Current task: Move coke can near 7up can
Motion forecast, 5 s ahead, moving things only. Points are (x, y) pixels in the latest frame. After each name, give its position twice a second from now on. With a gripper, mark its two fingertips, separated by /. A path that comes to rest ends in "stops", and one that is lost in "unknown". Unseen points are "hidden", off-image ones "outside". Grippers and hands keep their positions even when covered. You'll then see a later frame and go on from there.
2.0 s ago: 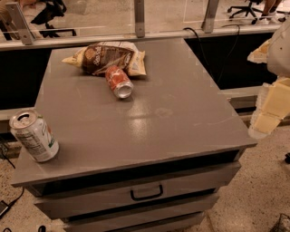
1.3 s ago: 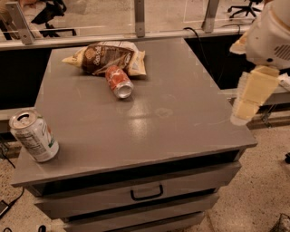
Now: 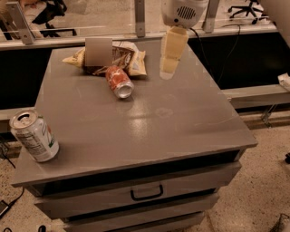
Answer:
robot gripper: (166, 76)/(169, 22) (157, 79)/(169, 31) (147, 78)/(168, 38) (138, 76)/(167, 44) (132, 74)/(169, 49) (123, 75)/(163, 54) (110, 77)/(154, 63) (103, 81)/(146, 64) (97, 84)/(138, 66) (104, 88)/(129, 72) (103, 90)/(123, 75)

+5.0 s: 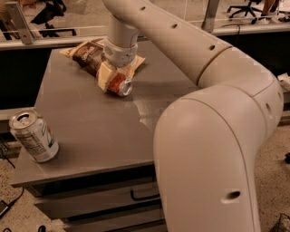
red coke can: (115, 82) (124, 75) (129, 68) (128, 70) (116, 87) (103, 104) (95, 110) (84, 122) (80, 126) stops
robot gripper: (103, 90)/(123, 75) (112, 83)/(130, 69) (116, 75)/(135, 61) (115, 77)/(134, 63) (105, 97)/(120, 79) (95, 117)/(106, 95) (88, 124)/(96, 101) (78, 138)/(85, 114) (74, 142)/(81, 118) (75, 143)/(82, 117) (75, 147)/(82, 114)

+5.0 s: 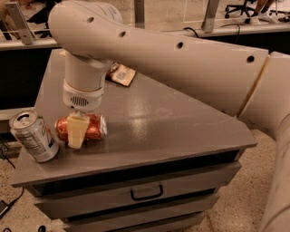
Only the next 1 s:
robot gripper: (75, 147)/(82, 114) (73, 155)/(86, 99) (74, 155)/(88, 93)

